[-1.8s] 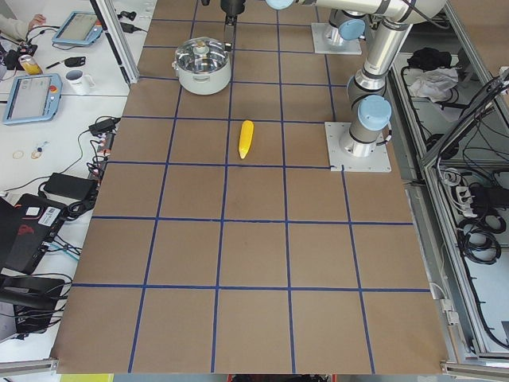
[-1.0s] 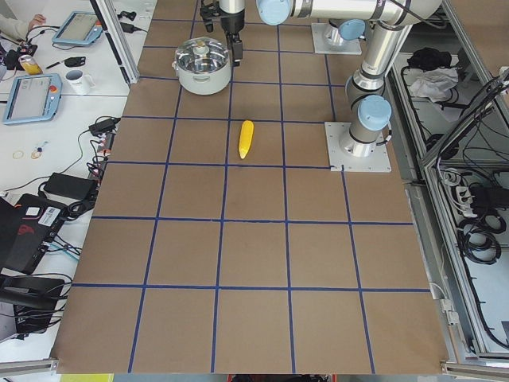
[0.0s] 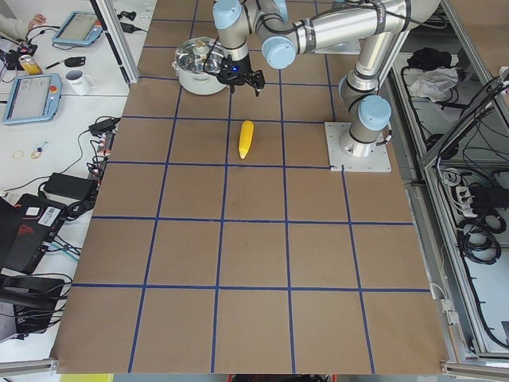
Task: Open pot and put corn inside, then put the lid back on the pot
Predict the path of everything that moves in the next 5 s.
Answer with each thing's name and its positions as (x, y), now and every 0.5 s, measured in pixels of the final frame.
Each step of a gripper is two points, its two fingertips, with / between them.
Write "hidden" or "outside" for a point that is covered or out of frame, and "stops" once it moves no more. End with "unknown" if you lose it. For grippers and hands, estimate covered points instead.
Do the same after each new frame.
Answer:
yellow corn cob: (246, 138) (246, 138) (246, 138) (246, 138) (246, 138) (246, 138) (246, 138) (246, 138) (245, 137) (243, 134) (236, 126)
glass pot lid: (202, 54) (202, 54) (202, 54) (202, 54) (202, 54) (202, 54) (202, 54) (202, 54) (204, 45) (208, 31) (230, 1)
left gripper: outside outside outside (200, 52)/(201, 44) (200, 52)/(201, 44) (199, 52)/(201, 45) (199, 52)/(200, 45) (199, 51)/(200, 46) (202, 40)/(203, 36) (206, 25)/(207, 21) outside
right gripper: (258, 96)/(232, 93) (256, 109)/(231, 107) (254, 121)/(229, 120) (254, 131)/(230, 131) (256, 133)/(234, 133) (255, 136)/(236, 136) (254, 138)/(237, 138) (253, 138)/(239, 138) (252, 136)/(238, 136) (250, 133)/(237, 133) (243, 124)/(230, 124)

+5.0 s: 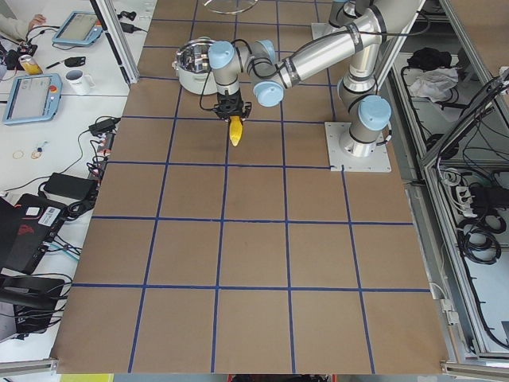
yellow corn cob: (236, 126) (218, 93) (207, 68) (202, 52) (201, 48) (201, 49) (201, 53) (201, 56) (202, 61) stops
right gripper: (243, 124)/(230, 124) (224, 91)/(211, 91) (213, 66)/(200, 66) (208, 50)/(196, 50) (207, 46)/(195, 46) (207, 47)/(195, 47) (207, 51)/(195, 51) (208, 55)/(196, 55) (210, 50)/(193, 50) (211, 47)/(188, 46) (204, 53)/(180, 47)

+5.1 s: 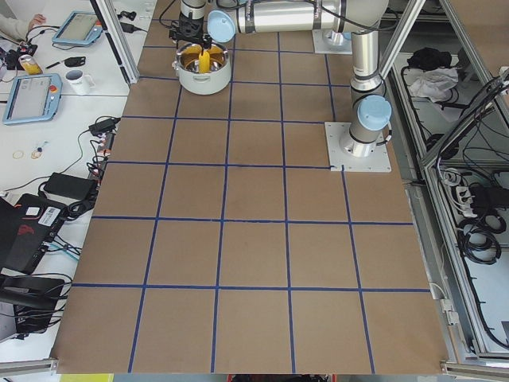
glass pot lid: hidden hidden (208, 36) (207, 46) (204, 49) (203, 52) stops
left gripper: outside outside (206, 31)/(208, 27) (204, 40)/(206, 36) (200, 44)/(202, 40) (199, 47)/(200, 43) stops
right gripper: (202, 54)/(177, 48) (222, 67)/(198, 58) (236, 76)/(214, 65) (234, 75)/(218, 63) (231, 72)/(223, 60) (232, 68)/(229, 57) (236, 66)/(236, 54) stops

